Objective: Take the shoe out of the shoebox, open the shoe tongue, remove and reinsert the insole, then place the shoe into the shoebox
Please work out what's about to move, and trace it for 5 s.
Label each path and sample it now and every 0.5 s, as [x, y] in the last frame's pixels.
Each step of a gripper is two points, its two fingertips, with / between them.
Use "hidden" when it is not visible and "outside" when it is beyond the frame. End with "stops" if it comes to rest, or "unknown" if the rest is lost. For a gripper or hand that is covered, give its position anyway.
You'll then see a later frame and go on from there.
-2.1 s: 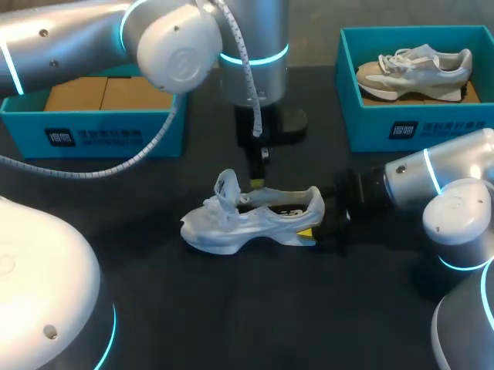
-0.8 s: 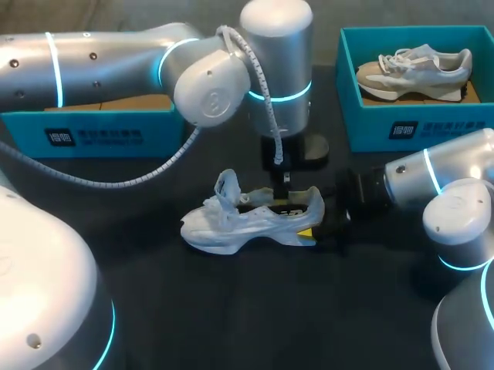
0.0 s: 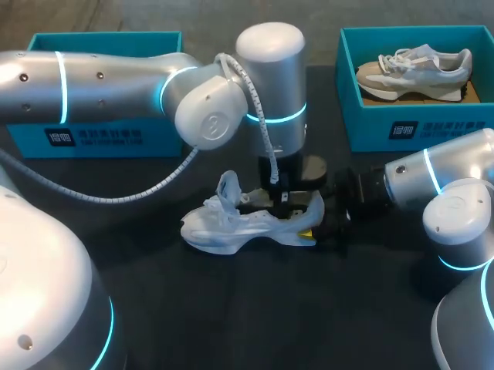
blue and black insole: [255, 218] [255, 218] [255, 218] [255, 218] [255, 218] [256, 216] [258, 212] [260, 209] [264, 208] stops
robot's left gripper: [283, 222]/[282, 222] [279, 221]/[278, 229] [278, 221]/[277, 231] [275, 227]/[275, 227] [269, 219]/[269, 220] [263, 214]/[263, 214] [265, 206]/[265, 207] [278, 193]/[278, 194] [287, 191]/[286, 195] [291, 186]/[289, 201] [287, 194]/[288, 212]

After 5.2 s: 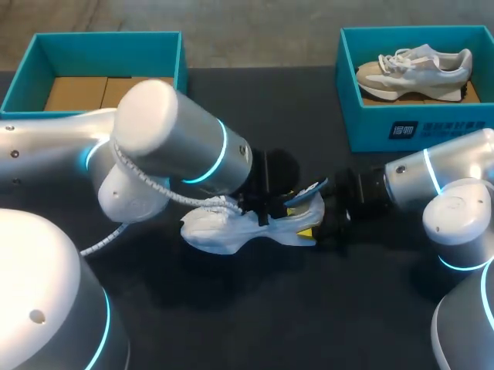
blue and black insole: [265, 210] [265, 210] [265, 210] [269, 207] [273, 204] [279, 190] [281, 170] [282, 148] [281, 139] [282, 136] [285, 126]
robot's left gripper: [286, 194]/[288, 212] [289, 194]/[292, 212] [291, 192]/[294, 209] [296, 197]/[297, 202] [300, 195]/[300, 197] [304, 176]/[304, 178] [301, 154]/[301, 156] [297, 129]/[297, 131] [296, 121]/[296, 123] [297, 120]/[297, 121] [295, 100]/[295, 101]

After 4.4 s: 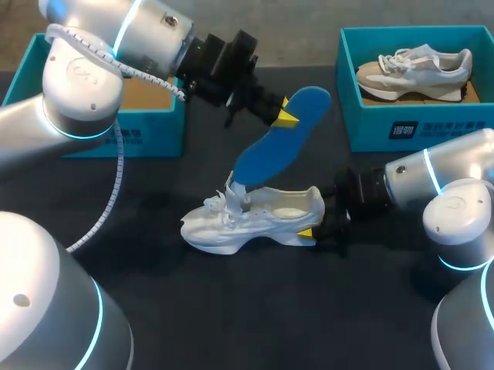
blue and black insole: [281, 138] [284, 128] [280, 129] [280, 135] [274, 140] stops
robot's left gripper: [296, 121]/[295, 122] [299, 103]/[299, 104] [282, 96]/[282, 97] [277, 90]/[277, 90] [263, 92]/[263, 91] [264, 97]/[263, 97] stops
robot's right gripper: [299, 234]/[298, 208] [299, 234]/[298, 208] [299, 234]/[298, 208] [299, 234]/[298, 208] [299, 234]/[298, 208] [299, 234]/[298, 208] [299, 235]/[298, 207] [301, 236]/[300, 205] [309, 227]/[309, 195] [307, 223]/[310, 189] [299, 219]/[306, 186]

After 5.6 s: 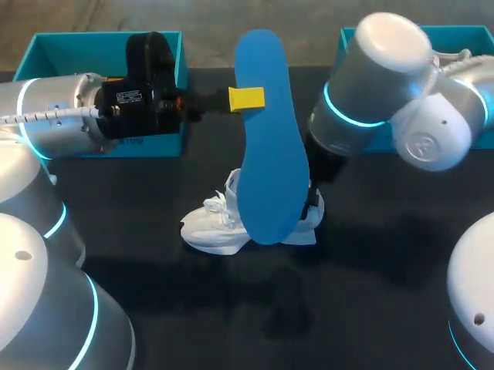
white sneaker: [252, 218] [252, 218] [252, 218] [252, 218] [252, 218] [252, 218] [253, 215] [256, 207] [260, 200] [264, 194] [265, 189]
robot's right gripper: [293, 217]/[299, 184] [294, 215]/[298, 182] [294, 215]/[297, 182] [293, 215]/[297, 182] [293, 209]/[296, 175] [278, 208]/[278, 177] [273, 211]/[273, 189] [275, 204]/[275, 203] [284, 200]/[284, 199] [287, 201]/[288, 201] [283, 202]/[285, 202]

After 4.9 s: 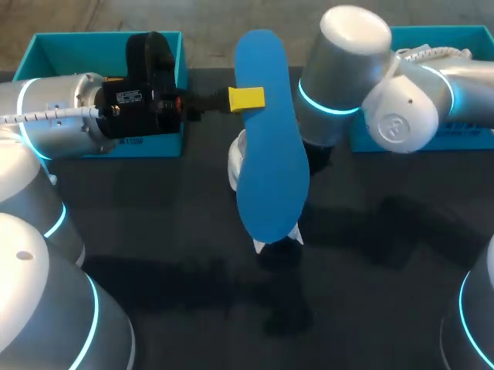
white sneaker: [264, 188] [267, 195] [266, 198] [264, 201] stops
robot's right gripper: [284, 201]/[285, 200] [284, 207]/[286, 206] [278, 214]/[284, 213] [266, 207]/[298, 202] [270, 205]/[305, 200] [264, 197]/[299, 194] [273, 161]/[305, 168] [298, 128]/[320, 147] [318, 110]/[330, 138] [332, 105]/[335, 136] [333, 106]/[336, 137]

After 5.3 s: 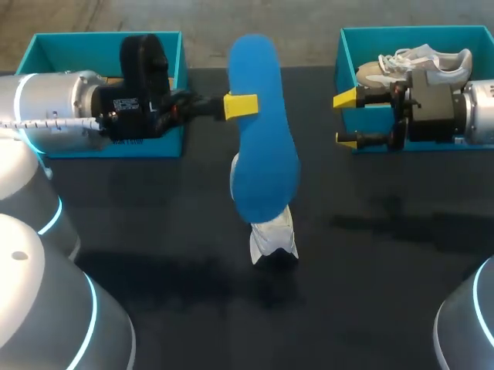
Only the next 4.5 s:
blue and black insole: [263, 133] [244, 116] [248, 110] [249, 119] [251, 128] [252, 137] [267, 138] [281, 138] [291, 139] [296, 139]
robot's left gripper: [258, 102]/[257, 103] [241, 102]/[241, 104] [245, 105]/[244, 107] [246, 109]/[245, 111] [243, 133]/[242, 135] [249, 154]/[249, 155] [264, 158]/[264, 159] [284, 153]/[284, 154] [295, 154]/[294, 155] [299, 152]/[299, 153]
robot's right gripper: [333, 105]/[336, 137] [333, 105]/[336, 136] [333, 105]/[336, 136] [333, 105]/[336, 136] [333, 105]/[336, 136] [328, 107]/[331, 138] [311, 109]/[315, 141] [304, 111]/[307, 135] [302, 118]/[303, 130] [299, 122]/[300, 131]

